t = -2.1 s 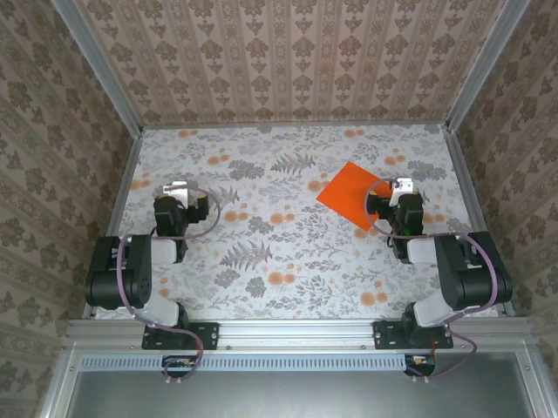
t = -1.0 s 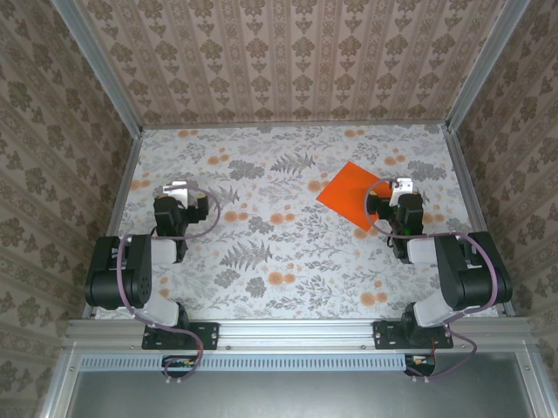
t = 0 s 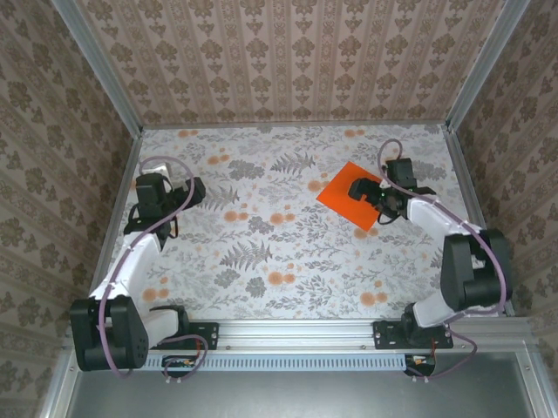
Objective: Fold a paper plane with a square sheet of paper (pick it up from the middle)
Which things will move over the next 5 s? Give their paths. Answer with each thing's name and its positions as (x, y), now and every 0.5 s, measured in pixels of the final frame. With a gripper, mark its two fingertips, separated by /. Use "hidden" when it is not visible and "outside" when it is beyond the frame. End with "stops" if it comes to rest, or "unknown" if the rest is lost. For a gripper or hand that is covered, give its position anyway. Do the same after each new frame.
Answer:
orange paper sheet: (357, 195) (357, 195) (329, 217) (317, 225) (320, 224) (342, 235) (356, 242) (354, 241) (342, 234) (328, 225) (328, 225)
robot's left gripper: (168, 193)/(196, 183) (171, 197)/(198, 187) (179, 198)/(206, 189) (194, 195)/(221, 187) (210, 198)/(236, 192) (228, 206)/(253, 199) (302, 223)/(309, 222) (328, 235)/(329, 235) (305, 229)/(305, 229) (281, 207)/(292, 205) (222, 201)/(247, 190)
robot's right gripper: (353, 192)/(376, 204) (339, 202)/(361, 213) (310, 223)/(332, 236) (301, 197)/(322, 206) (300, 199)/(317, 204) (336, 212)/(357, 222) (346, 218)/(368, 227) (349, 224)/(371, 233) (347, 226)/(369, 232) (317, 228)/(342, 223) (313, 230)/(338, 219)

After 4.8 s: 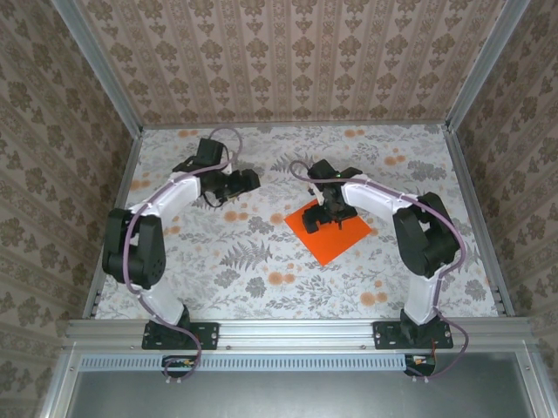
orange paper sheet: (328, 225) (328, 225) (328, 224) (317, 227) (291, 223) (298, 228) (302, 229) stops
robot's left gripper: (239, 194)/(257, 186) (216, 202)/(241, 191) (216, 203)/(241, 191) (216, 214)/(240, 201) (233, 218)/(253, 206) (258, 224)/(271, 215) (284, 221)/(289, 218) (293, 221)/(293, 221) stops
robot's right gripper: (313, 228)/(339, 218) (314, 232)/(337, 221) (316, 231)/(336, 222) (314, 234)/(321, 232) (291, 220)/(299, 223) (298, 225)/(313, 231) (303, 226)/(318, 231) (303, 227)/(318, 231) (301, 228)/(317, 232) (307, 225)/(320, 229) (308, 228)/(317, 231)

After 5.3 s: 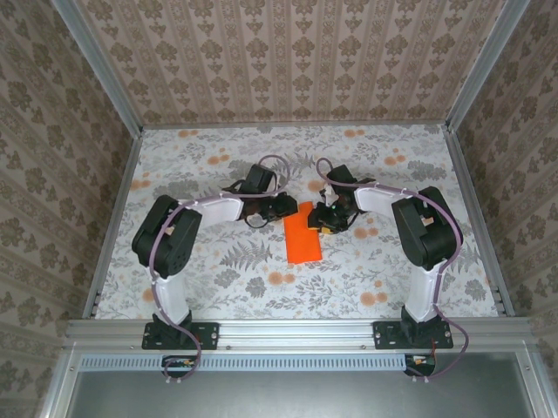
robot's left gripper: (293, 213)/(297, 211) (247, 202)/(267, 196) (234, 209)/(260, 201) (256, 214)/(279, 210) (269, 219)/(282, 215) (281, 222)/(289, 220) (290, 227)/(293, 226) (291, 229)/(291, 229) stops
robot's right gripper: (309, 229)/(318, 232) (307, 229)/(319, 232) (306, 230)/(319, 233) (306, 230)/(319, 234) (306, 231)/(319, 234) (306, 231)/(319, 234) (306, 231)/(319, 234) (306, 231)/(319, 234) (308, 227)/(326, 231) (302, 222)/(307, 224) (299, 228)/(299, 228)

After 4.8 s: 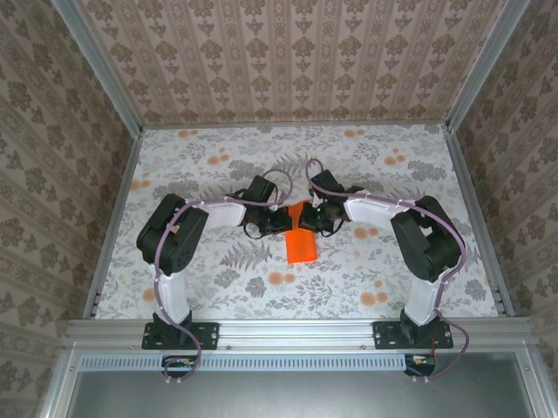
robot's right gripper: (300, 227)/(300, 228) (299, 230)/(300, 231) (309, 232)/(309, 232) (310, 222)/(310, 222) (306, 225)/(306, 226) (307, 213)/(307, 213) (306, 216)/(306, 216) (312, 206)/(313, 206) (308, 205)/(309, 205) (319, 207)/(320, 207) (306, 241)/(306, 241)

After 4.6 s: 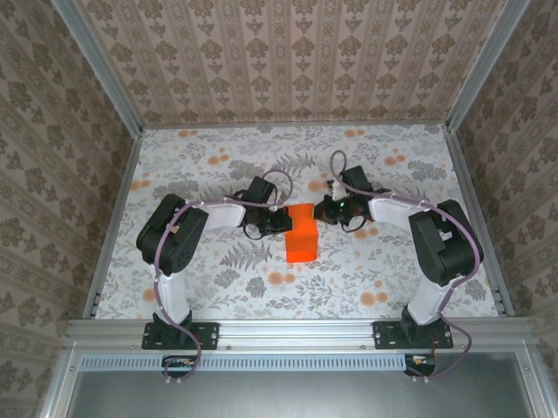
orange paper sheet: (301, 233) (301, 233) (301, 233) (301, 233) (301, 233) (301, 233) (301, 233) (300, 233) (301, 231) (311, 226) (325, 222)
robot's left gripper: (289, 232)/(289, 232) (289, 232)/(289, 232) (289, 232)/(289, 232) (289, 232)/(289, 232) (290, 230)/(290, 230) (289, 230)/(289, 230) (289, 230)/(289, 230) (284, 220)/(286, 220) (253, 207)/(274, 203) (239, 213)/(265, 208) (255, 221)/(280, 216)
robot's right gripper: (313, 217)/(313, 217) (307, 243)/(308, 243) (311, 252)/(311, 253) (323, 260)/(323, 261) (307, 227)/(307, 227) (303, 240)/(303, 240) (316, 261)/(316, 261) (307, 222)/(308, 222) (296, 219)/(296, 219) (310, 206)/(310, 206) (335, 213)/(335, 213)

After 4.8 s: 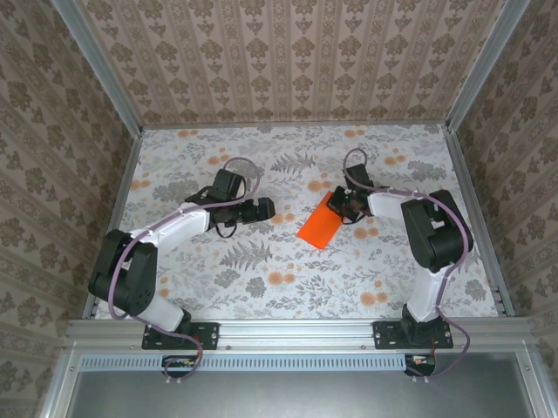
orange paper sheet: (325, 220) (324, 224) (322, 228) (318, 229) (310, 227) (305, 226) stops
robot's left gripper: (244, 217)/(270, 212) (281, 231)/(299, 227) (309, 244)/(315, 243) (291, 241)/(295, 241) (292, 235)/(293, 234) (303, 241)/(303, 241) stops
robot's right gripper: (331, 207)/(331, 207) (330, 218)/(330, 218) (341, 214)/(342, 215) (336, 218)/(336, 219) (310, 226)/(310, 226) (309, 229)/(310, 230) (309, 233)/(309, 233) (313, 231)/(313, 231) (335, 218)/(336, 218) (335, 208)/(335, 209) (314, 230)/(314, 231)

